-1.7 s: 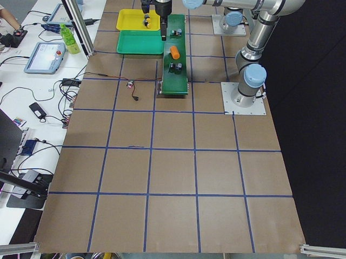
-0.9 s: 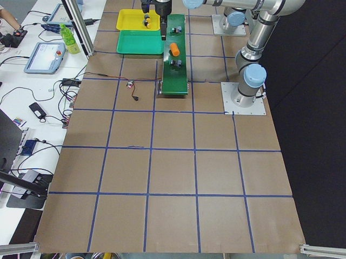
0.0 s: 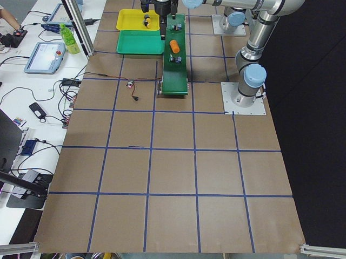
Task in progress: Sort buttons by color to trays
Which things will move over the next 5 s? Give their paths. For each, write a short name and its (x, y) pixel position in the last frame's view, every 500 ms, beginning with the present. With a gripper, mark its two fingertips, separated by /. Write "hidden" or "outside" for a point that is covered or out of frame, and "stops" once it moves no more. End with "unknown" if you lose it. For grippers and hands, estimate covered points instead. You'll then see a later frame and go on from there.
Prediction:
green push button: (176, 27) (175, 25) (173, 23) (172, 21) (159, 24) (145, 29) (144, 32) (144, 35) (145, 38) stops
green push button: (175, 59) (175, 58) (175, 56) (175, 54) (175, 53) (175, 51) (175, 50) (175, 48) (176, 46) (176, 45) (176, 43)
orange cylinder: (175, 46) (175, 45) (175, 43) (175, 42) (175, 40) (175, 38) (175, 37) (175, 35) (175, 34) (175, 32) (175, 31)
robot's right gripper: (174, 21)/(176, 15) (174, 26)/(176, 19) (178, 29)/(179, 23) (176, 26)/(177, 24) (157, 22)/(158, 20) (148, 34)/(148, 31) (148, 31)/(150, 25) (160, 13)/(161, 6) (168, 8)/(168, 1) stops

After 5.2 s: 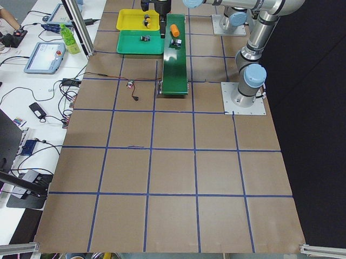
green push button: (176, 43) (176, 41) (176, 40) (176, 38) (176, 37) (176, 36) (175, 34) (173, 31) (172, 29) (167, 31) (157, 36)
orange cylinder: (175, 30) (175, 29) (175, 28) (175, 26) (175, 25) (175, 24) (175, 22) (175, 21) (175, 20) (175, 18) (175, 17)
robot's right gripper: (169, 6)/outside (169, 6)/outside (171, 8)/(171, 2) (171, 13)/(171, 7) (171, 22)/(171, 16) (171, 31)/(171, 24) (174, 36)/(175, 28) (177, 37)/(178, 29) (177, 36)/(177, 32) (165, 28)/(166, 25) (147, 35)/(148, 32)

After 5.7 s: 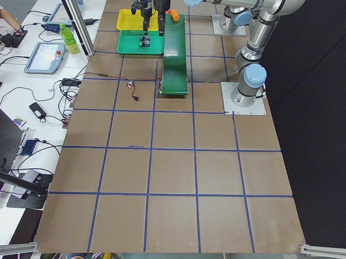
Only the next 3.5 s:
robot's right gripper: (147, 36)/(149, 28) (157, 18)/(159, 10) (171, 5)/outside outside outside outside stops

